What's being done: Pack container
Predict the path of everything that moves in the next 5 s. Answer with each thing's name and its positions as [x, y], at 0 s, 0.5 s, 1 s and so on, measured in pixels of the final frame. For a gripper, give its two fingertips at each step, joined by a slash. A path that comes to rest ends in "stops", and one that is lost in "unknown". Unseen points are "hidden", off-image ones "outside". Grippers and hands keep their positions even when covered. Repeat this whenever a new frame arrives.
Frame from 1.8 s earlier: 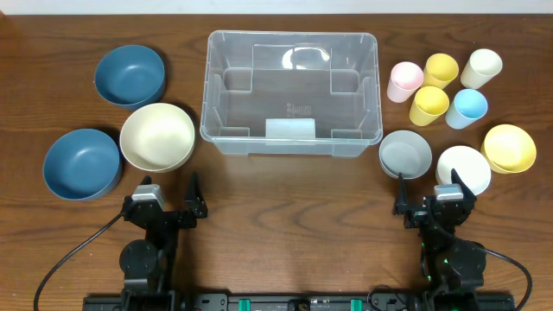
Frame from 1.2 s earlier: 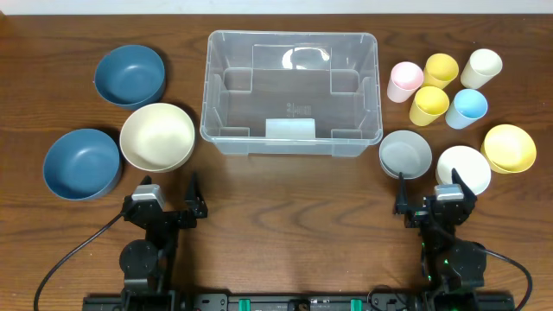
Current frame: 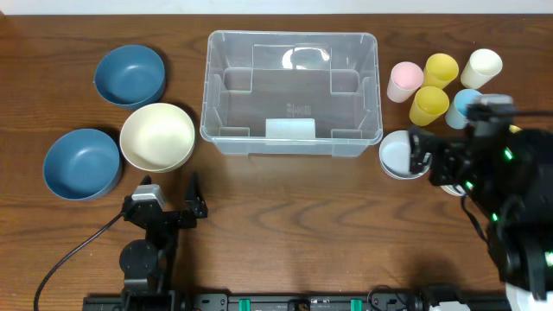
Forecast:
small grey bowl: [405, 155] [405, 155] [405, 155] [403, 158] [392, 169] [365, 186] [324, 195] [309, 107] [312, 78] [316, 81] [324, 83]
robot's right gripper: [406, 128]/[458, 126] [408, 153]/[445, 176] [406, 167]/[427, 192] [405, 178]/[415, 190] [410, 192]/[410, 192] [383, 200]/[383, 200] [336, 206]/[336, 206] [333, 96]/[333, 96] [336, 77]/[336, 77] [341, 75]/[341, 75] [345, 75]/[356, 73]

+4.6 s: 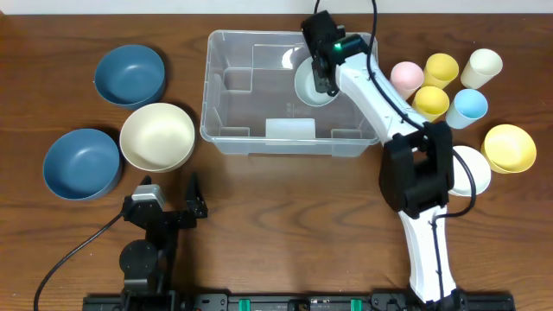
small grey bowl: [318, 82] [326, 84] [330, 85] stops
small white bowl: [463, 171] [463, 171] [463, 171] [463, 171] [463, 171] [463, 171] [463, 171] [464, 181] [467, 175] [444, 108] [368, 66]
robot's right gripper: [342, 77]/[342, 77] [345, 75]/[359, 72] [318, 61]/[346, 55] [390, 44]/[422, 50] [441, 124]/[468, 134] [436, 155]/[461, 163] [435, 164]/[451, 168] [438, 176]/[438, 176] [441, 166]/[441, 166] [405, 96]/[405, 96] [331, 71]/[331, 71]

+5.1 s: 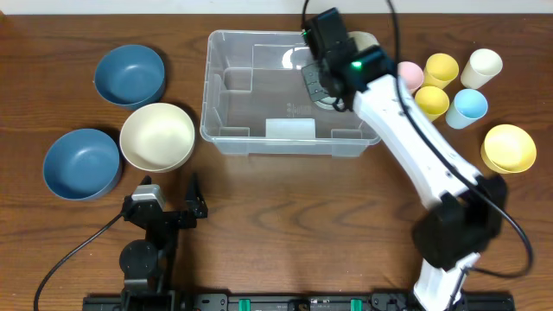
small white bowl: [353, 57] [336, 72] hidden [332, 83] stops
small yellow bowl: [509, 149] [509, 149] [509, 149] [509, 149] [509, 149] [509, 149] [509, 149] [509, 149] [509, 149] [508, 155] [507, 170]
robot's right gripper: [324, 74]/[324, 74] [312, 86]/[313, 85] [301, 95]/[324, 85] [339, 59]/[388, 48] [485, 79]/[538, 100] [488, 137]/[527, 157] [464, 148]/[496, 161] [468, 146]/[496, 155] [474, 146]/[497, 153] [488, 148]/[505, 154] [484, 164]/[486, 165]

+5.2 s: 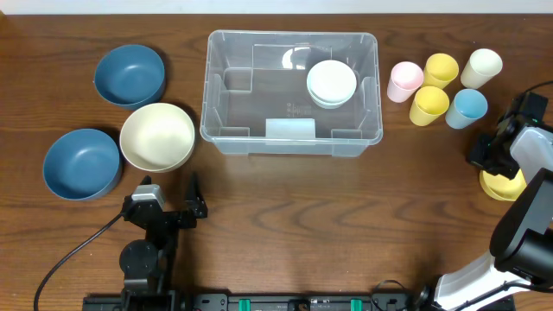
small yellow bowl: [506, 176] [451, 160] [440, 154] [429, 133] [392, 90] [333, 77] [340, 72] [336, 82] stops
robot's right gripper: [483, 165]/[483, 165] [421, 153]/[421, 153] [390, 154]/[390, 154] [412, 125]/[412, 125] [339, 77]/[339, 77] [307, 89]/[307, 89] [317, 81]/[317, 81] [299, 91]/[327, 79] [355, 53]/[398, 53] [471, 78]/[506, 99] [469, 112]/[490, 126]

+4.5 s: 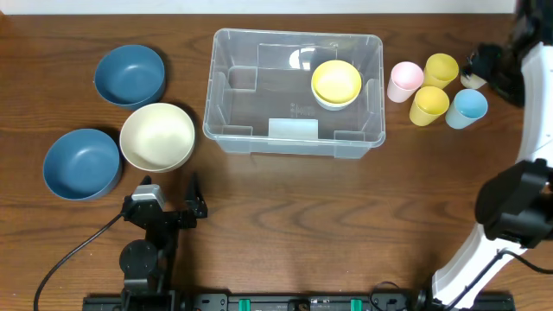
light blue cup: [467, 109] [466, 113] [466, 117] [438, 105] [359, 81] [331, 109] [325, 117] [324, 120] stops
robot's right gripper: [471, 78]/[506, 99] [469, 112]/[490, 126] [475, 132]/[475, 132] [499, 97]/[499, 97] [366, 81]/[366, 81] [340, 115]/[340, 115] [335, 120]/[335, 120] [337, 126]/[337, 126] [325, 130]/[352, 130] [323, 78]/[358, 79] [426, 77]/[460, 87]

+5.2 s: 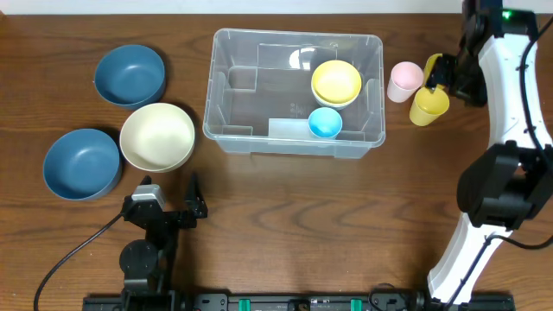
yellow cup: [429, 105] [429, 107] [428, 114] [423, 105] [346, 102] [327, 108] [325, 117] stops
robot's right gripper: [433, 92]/[464, 103] [431, 108]/[447, 115] [437, 128]/[437, 128] [444, 98]/[444, 98] [348, 97]/[348, 97] [340, 111]/[340, 111] [333, 113]/[350, 113] [398, 62]/[424, 71] [438, 67]/[459, 79] [440, 73]/[457, 82] [445, 91]/[445, 91]

